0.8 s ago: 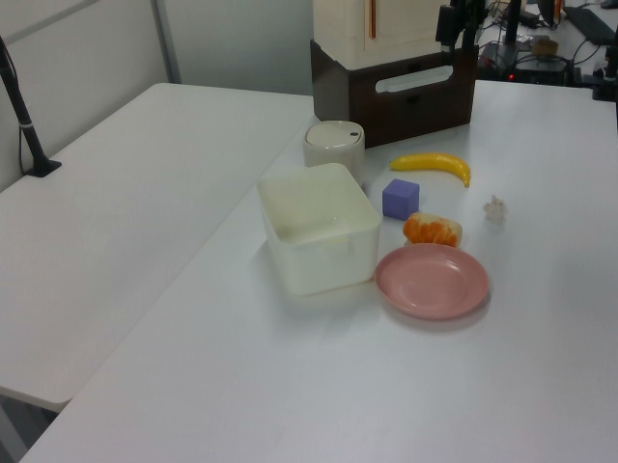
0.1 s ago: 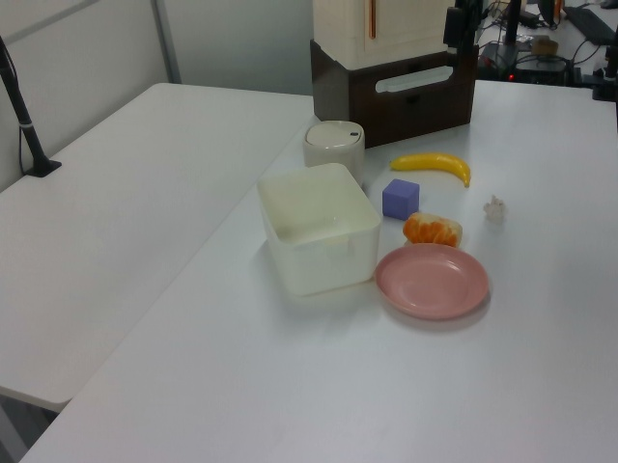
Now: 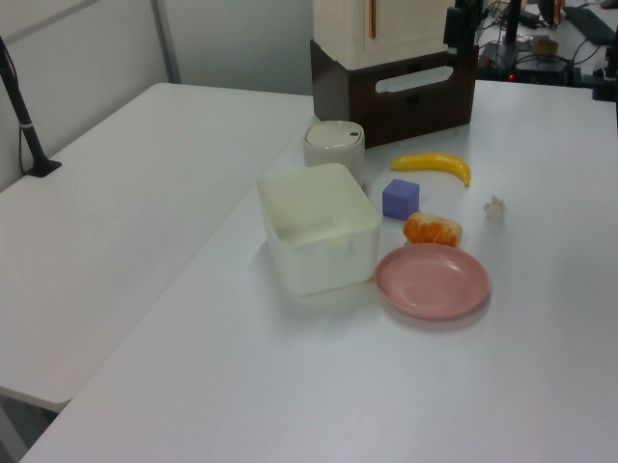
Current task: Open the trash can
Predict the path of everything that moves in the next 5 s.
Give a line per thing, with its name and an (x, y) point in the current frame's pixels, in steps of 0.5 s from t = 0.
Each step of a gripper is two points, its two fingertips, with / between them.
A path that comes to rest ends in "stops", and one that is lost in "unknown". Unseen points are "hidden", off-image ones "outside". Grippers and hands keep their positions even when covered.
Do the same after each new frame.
gripper: (466, 52)/(452, 66) (466, 52)/(452, 66) (465, 52)/(451, 65) (466, 52)/(451, 66) (466, 52)/(451, 66) (454, 57)/(444, 67) (420, 79)/(420, 79) (379, 105)/(379, 105) (365, 114)/(365, 114) (361, 118)/(361, 118) (359, 125)/(359, 125)

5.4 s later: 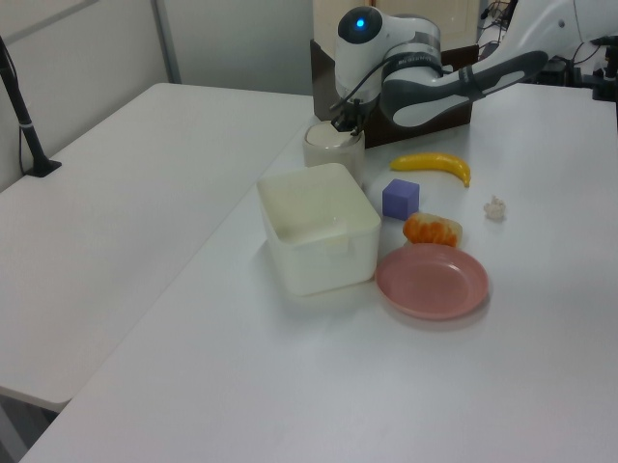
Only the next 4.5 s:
gripper: (358, 127)/(358, 127) (357, 127)/(357, 127) (355, 124)/(355, 124) (353, 95)/(353, 95) (356, 90)/(356, 90) (424, 81)/(424, 81) (445, 63)/(445, 63) (459, 50)/(448, 60) (463, 36)/(449, 49) (470, 46)/(456, 60)

